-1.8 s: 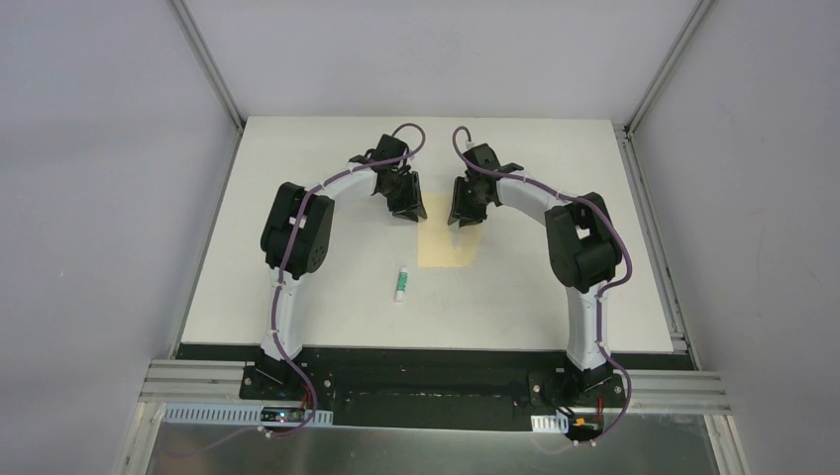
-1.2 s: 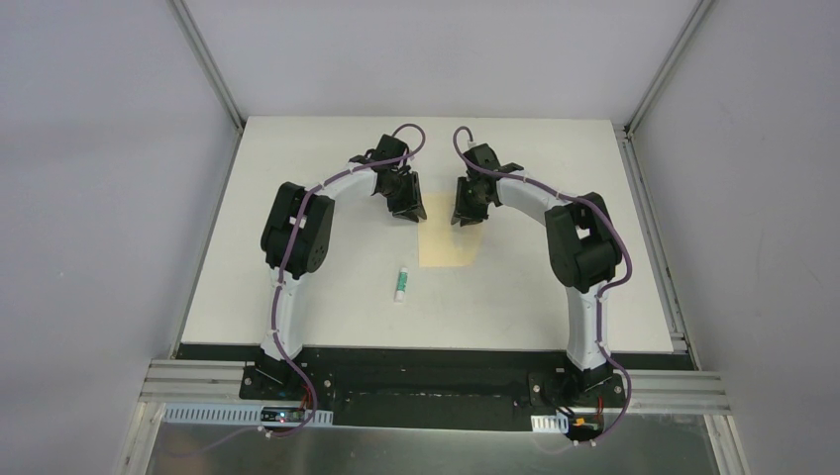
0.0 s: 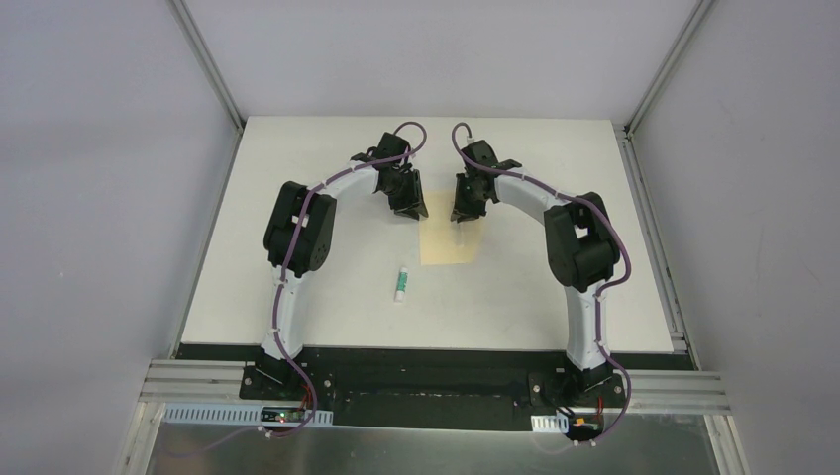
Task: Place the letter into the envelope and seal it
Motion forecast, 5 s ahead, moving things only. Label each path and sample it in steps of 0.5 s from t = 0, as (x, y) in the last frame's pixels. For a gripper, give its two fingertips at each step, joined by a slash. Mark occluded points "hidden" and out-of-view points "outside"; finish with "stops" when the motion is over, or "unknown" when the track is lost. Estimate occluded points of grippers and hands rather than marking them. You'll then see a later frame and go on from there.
robot's left gripper: (423, 215)/(429, 214) (423, 215)/(430, 213) (423, 215)/(430, 213) (423, 215)/(430, 213) (423, 215)/(430, 213) (423, 215)/(430, 213) (425, 214)/(431, 212) (425, 214)/(431, 212) (424, 214)/(432, 212) (412, 217)/(426, 214) (392, 261)/(408, 260)
robot's right gripper: (453, 218)/(457, 219) (460, 220)/(466, 221) (462, 218)/(464, 218) (459, 219)/(464, 220) (458, 217)/(464, 218) (461, 217)/(467, 218) (459, 218)/(464, 219) (458, 218)/(463, 219) (458, 212)/(466, 214) (463, 202)/(475, 205) (466, 216)/(489, 222)

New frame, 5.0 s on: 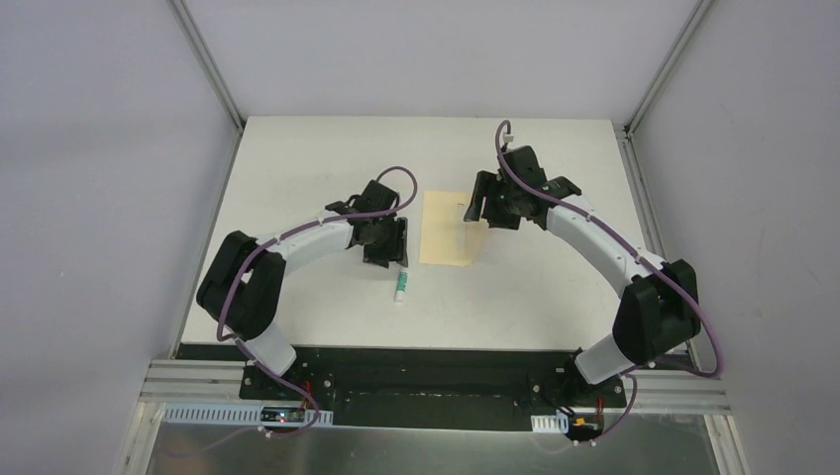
green and white glue stick: (402, 283) (402, 283) (402, 283) (414, 269) (426, 255) (438, 241) (440, 238) (442, 235) (465, 236) (478, 260) (478, 276)
robot's left gripper: (392, 263)/(408, 262) (399, 273)/(410, 273) (404, 273)/(408, 273) (412, 262)/(417, 260) (431, 243)/(434, 240) (439, 235)/(441, 231) (440, 231)/(442, 227) (441, 230)/(443, 225) (428, 229)/(442, 214) (435, 220)/(446, 242) (466, 256)/(463, 286)
robot's right gripper: (466, 218)/(489, 223) (468, 233)/(491, 238) (469, 238)/(491, 242) (472, 235)/(496, 240) (465, 232)/(492, 235) (439, 238)/(463, 238) (438, 242)/(452, 242) (445, 241)/(450, 241) (463, 238)/(469, 239) (480, 263)/(485, 264) (483, 280)/(489, 280)

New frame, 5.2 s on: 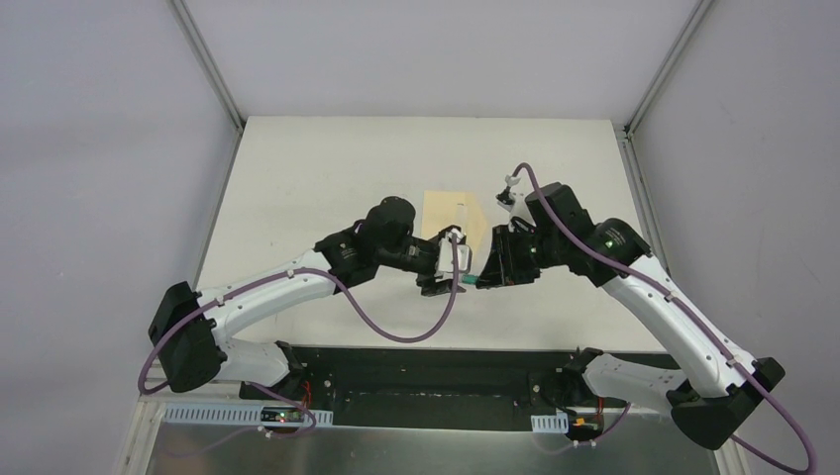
green and white glue stick: (474, 281) (471, 280) (470, 279) (469, 278) (472, 274) (474, 272) (474, 272) (473, 272) (471, 271) (469, 269) (444, 232)
robot's left gripper: (472, 261)/(469, 289) (477, 268)/(474, 290) (480, 276)/(478, 286) (479, 279)/(479, 286) (481, 275)/(482, 281) (482, 271)/(484, 277) (482, 272)/(484, 278) (482, 273)/(483, 279) (481, 270)/(482, 276) (475, 273)/(476, 278) (448, 238)/(452, 241)
robot's right gripper: (480, 284)/(485, 283) (476, 281)/(482, 280) (475, 281)/(481, 281) (474, 276)/(493, 275) (485, 265)/(503, 266) (482, 264)/(493, 265) (483, 261)/(493, 262) (484, 262)/(490, 263) (485, 260)/(492, 261) (497, 257)/(504, 257) (525, 238)/(533, 240)

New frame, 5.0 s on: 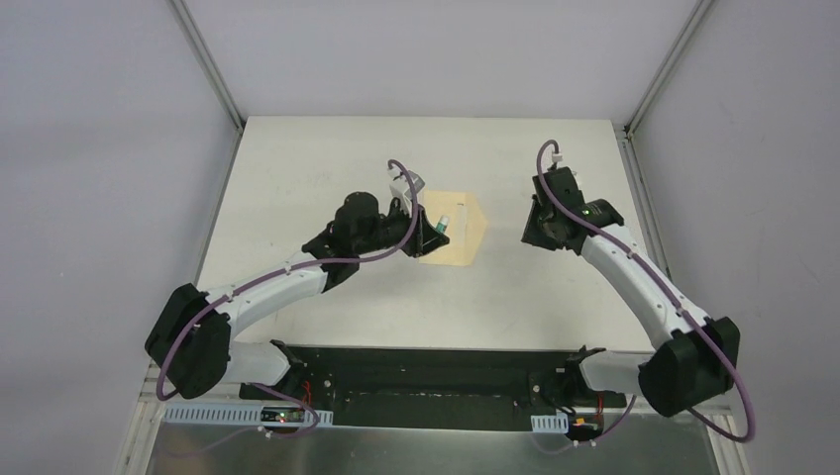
green and white glue stick: (441, 228) (440, 222) (435, 218) (434, 214) (445, 212) (448, 219) (448, 223) stops
robot's left gripper: (446, 235)/(450, 238) (446, 229)/(449, 230) (441, 222)/(445, 222) (441, 215)/(444, 212) (453, 216)/(456, 216) (455, 226)/(458, 228) (455, 228)/(458, 230) stops
robot's right gripper: (527, 238)/(534, 240) (534, 238)/(540, 241) (528, 239)/(539, 244) (517, 222)/(536, 231) (473, 197)/(492, 201) (452, 202)/(466, 204) (448, 208)/(457, 210) (448, 210)/(453, 211) stops

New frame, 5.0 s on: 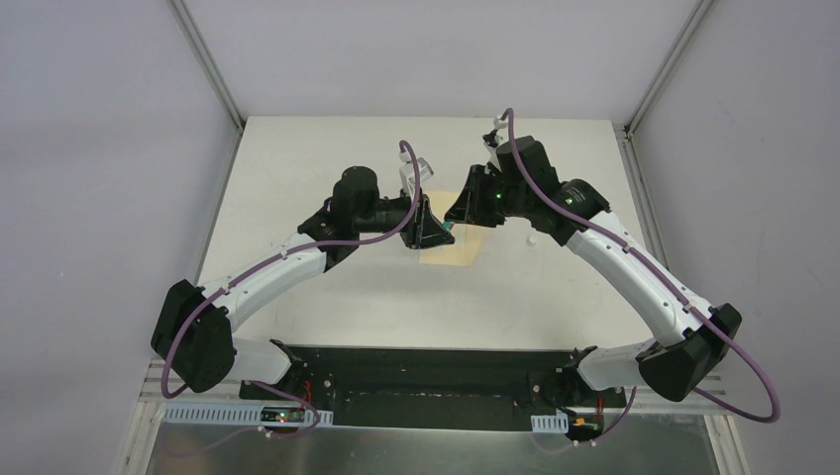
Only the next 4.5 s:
green and white glue stick: (446, 228) (447, 229) (448, 230) (450, 233) (449, 241) (451, 242) (445, 216) (438, 198) stops
robot's left gripper: (453, 233)/(455, 236) (453, 235)/(455, 238) (453, 235)/(455, 238) (454, 236)/(457, 241) (457, 236)/(460, 242) (461, 237)/(462, 239) (451, 209)/(453, 209) (442, 190)/(445, 187) stops
robot's right gripper: (448, 216)/(454, 217) (448, 218)/(454, 219) (449, 219)/(454, 220) (451, 222)/(456, 222) (451, 227)/(456, 227) (450, 223)/(465, 223) (474, 198)/(495, 198) (443, 215)/(460, 210) (438, 213)/(453, 207) (438, 207)/(445, 204)

